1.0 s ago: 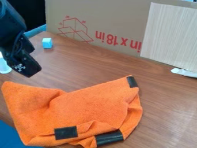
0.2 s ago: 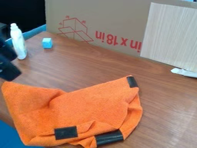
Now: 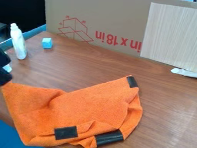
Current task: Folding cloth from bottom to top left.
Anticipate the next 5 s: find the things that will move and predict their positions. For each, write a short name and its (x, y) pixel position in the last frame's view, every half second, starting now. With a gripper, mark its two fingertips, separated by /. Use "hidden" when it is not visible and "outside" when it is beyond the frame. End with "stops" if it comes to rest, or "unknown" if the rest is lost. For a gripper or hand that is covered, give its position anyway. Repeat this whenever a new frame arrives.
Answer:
orange cloth with black patches: (73, 111) (73, 111) (73, 111) (73, 111) (73, 111) (75, 111) (78, 112) (77, 111) (58, 95) (70, 98) (81, 100)
black robot gripper: (7, 82)/(8, 62) outside outside outside (2, 109)/(2, 87) (9, 110)/(10, 90) (18, 108)/(22, 98) (16, 103)/(19, 96) (1, 72)/(3, 68) (37, 70)/(40, 67) (73, 68)/(78, 67)

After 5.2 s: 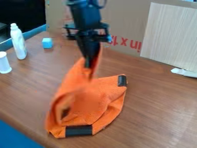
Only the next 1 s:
orange cloth with black patches: (86, 100) (91, 98) (96, 96)
black robot gripper: (88, 68)/(93, 66) (96, 66)/(107, 67) (104, 65)/(121, 67)

